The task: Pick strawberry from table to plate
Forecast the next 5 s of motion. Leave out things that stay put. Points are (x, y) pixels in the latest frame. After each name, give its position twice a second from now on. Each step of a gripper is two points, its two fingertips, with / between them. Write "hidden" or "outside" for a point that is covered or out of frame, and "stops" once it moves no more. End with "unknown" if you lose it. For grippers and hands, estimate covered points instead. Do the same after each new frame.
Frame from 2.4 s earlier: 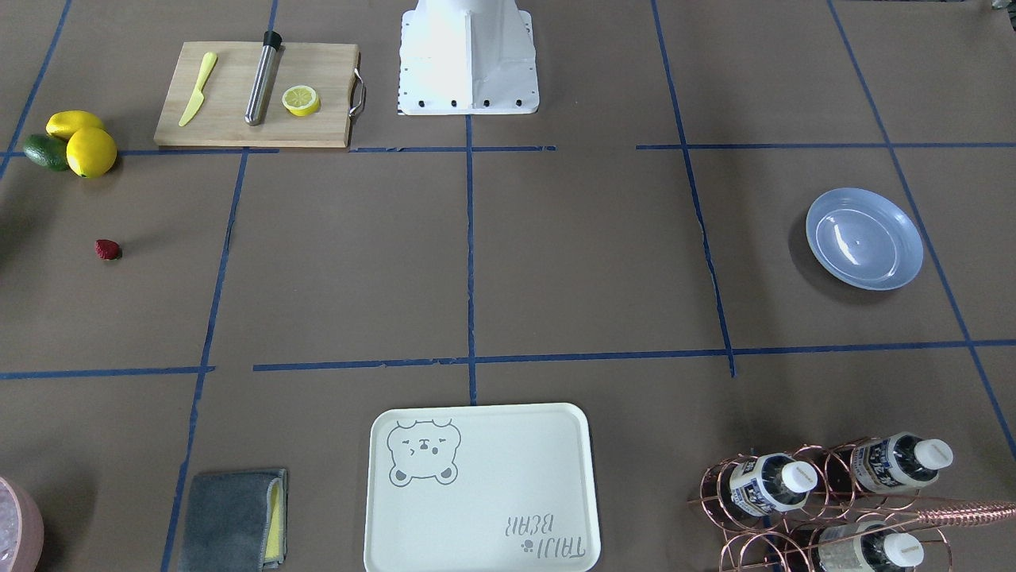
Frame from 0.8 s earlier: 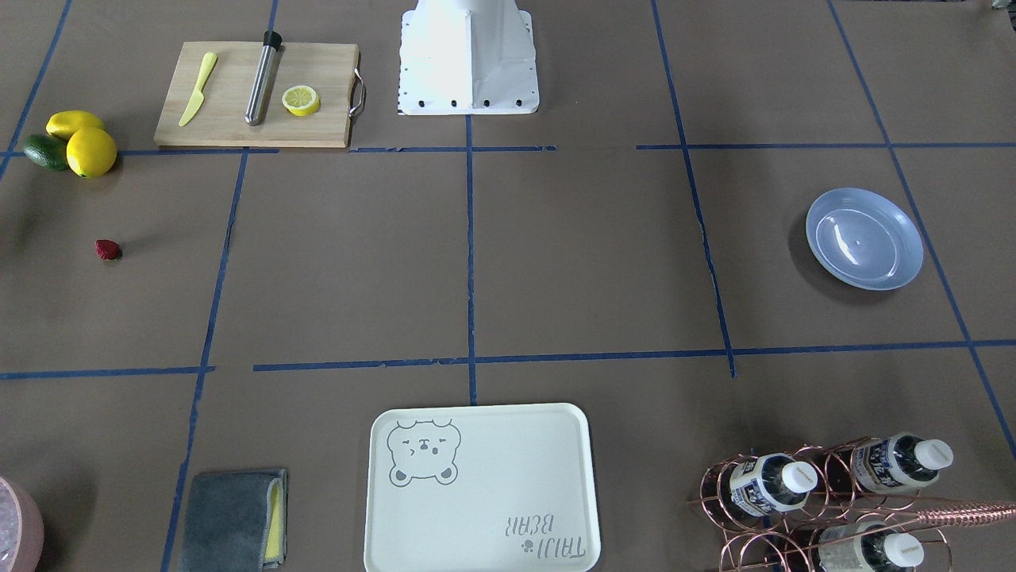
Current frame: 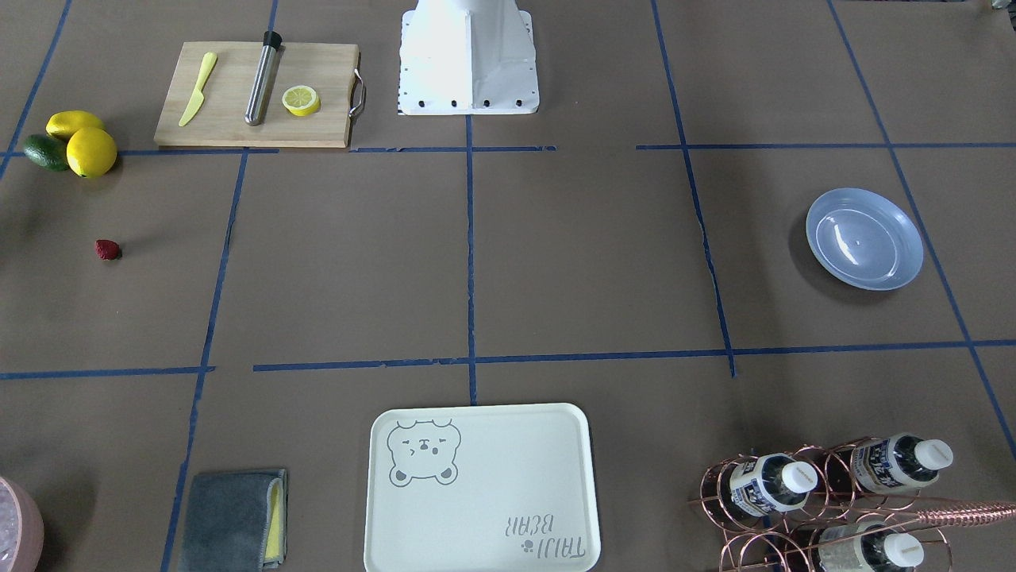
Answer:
light blue plate: (864, 238) (864, 238) (864, 238) (859, 238) (841, 236) (770, 245) (658, 262) (516, 256) (482, 253) (476, 252) (470, 251)
robot's left gripper: outside outside/(971, 233) (965, 256)/(928, 245) (930, 257)/(896, 245) (901, 253)/(896, 251) (860, 252)/(857, 250) (722, 277)/(719, 276) (550, 267)/(547, 267) (530, 263)/(528, 262) (535, 264)/(523, 260) (668, 282)/(615, 262)

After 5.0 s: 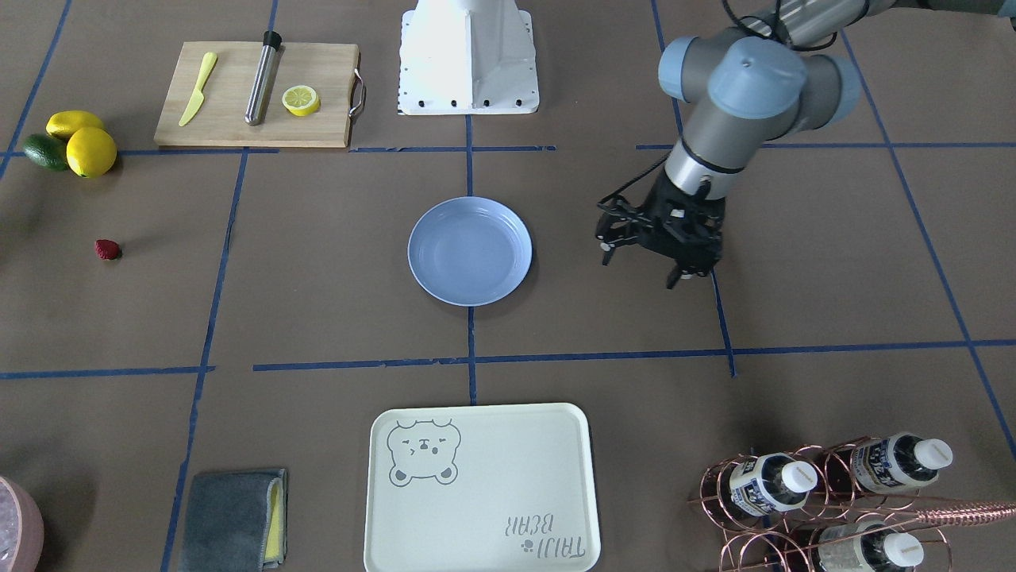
red strawberry: (108, 249) (108, 249) (108, 249) (108, 249) (108, 249) (108, 249) (108, 249) (145, 253) (249, 264) (346, 272) (388, 263)
robot's left gripper: (660, 281)/(608, 262) (970, 288)/(896, 264) outside outside outside outside outside outside outside outside outside
robot's right gripper: outside outside (85, 195)/(13, 224) (130, 199)/(65, 220) (129, 234)/(69, 251) (122, 248)/(64, 265) (133, 246)/(84, 262) (126, 254)/(107, 260) (208, 270)/(189, 278) (371, 274)/(351, 279) (454, 252)/(435, 255)

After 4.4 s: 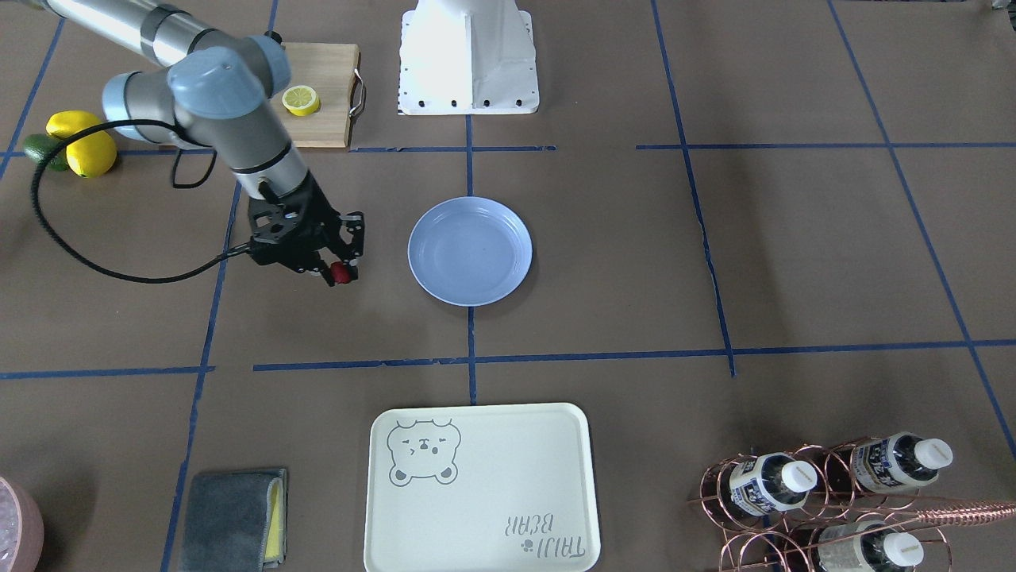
red strawberry: (340, 273) (382, 264) (424, 255) (466, 245) stops
robot's right gripper: (351, 278)/(332, 284) (448, 253)/(428, 256) (476, 255)/(458, 257) (479, 251)/(461, 253) (479, 253)/(460, 255) (487, 257)/(434, 262) (322, 303)/(255, 319) outside outside outside outside

